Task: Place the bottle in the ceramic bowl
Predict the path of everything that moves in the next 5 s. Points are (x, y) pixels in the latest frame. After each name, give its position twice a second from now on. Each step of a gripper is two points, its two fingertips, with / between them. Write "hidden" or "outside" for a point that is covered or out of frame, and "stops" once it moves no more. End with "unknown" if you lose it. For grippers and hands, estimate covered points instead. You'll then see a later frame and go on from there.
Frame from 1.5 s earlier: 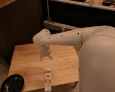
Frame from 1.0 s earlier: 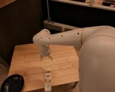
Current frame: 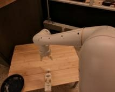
bottle with white label: (48, 81) (48, 81) (48, 81) (48, 81) (48, 81) (48, 81) (47, 82) (45, 81) (39, 75) (29, 71) (25, 71)
robot's right gripper: (41, 60)/(52, 59) (41, 60)/(52, 59) (42, 63)/(53, 62) (42, 65)/(52, 65) (41, 68)/(51, 67) (41, 71)/(51, 70) (44, 72)/(49, 71) (45, 71)/(46, 71) (40, 66)/(41, 66) (31, 62)/(32, 62) (25, 61)/(26, 61)

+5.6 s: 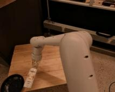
bottle with white label: (31, 77) (33, 76) (31, 75) (29, 74) (27, 74) (26, 74) (25, 74) (23, 75) (21, 76) (20, 78) (19, 79)
robot's right gripper: (34, 67)/(35, 67) (38, 67)/(39, 67) (38, 66)/(39, 66) (35, 64)/(36, 65) (34, 64)/(34, 65) (33, 65)/(34, 65) (32, 65)/(33, 65) (30, 65)/(31, 66) (28, 66)/(29, 67) (26, 67)/(27, 67) (25, 68)/(25, 68)

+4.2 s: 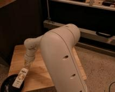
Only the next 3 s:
bottle with white label: (21, 77) (20, 78) (19, 79) (18, 80) (15, 82) (13, 84) (14, 84)
robot's right gripper: (27, 67)/(28, 67) (26, 68)/(26, 68) (24, 68)/(25, 69) (20, 68)/(27, 70) (16, 67)/(29, 70) stops

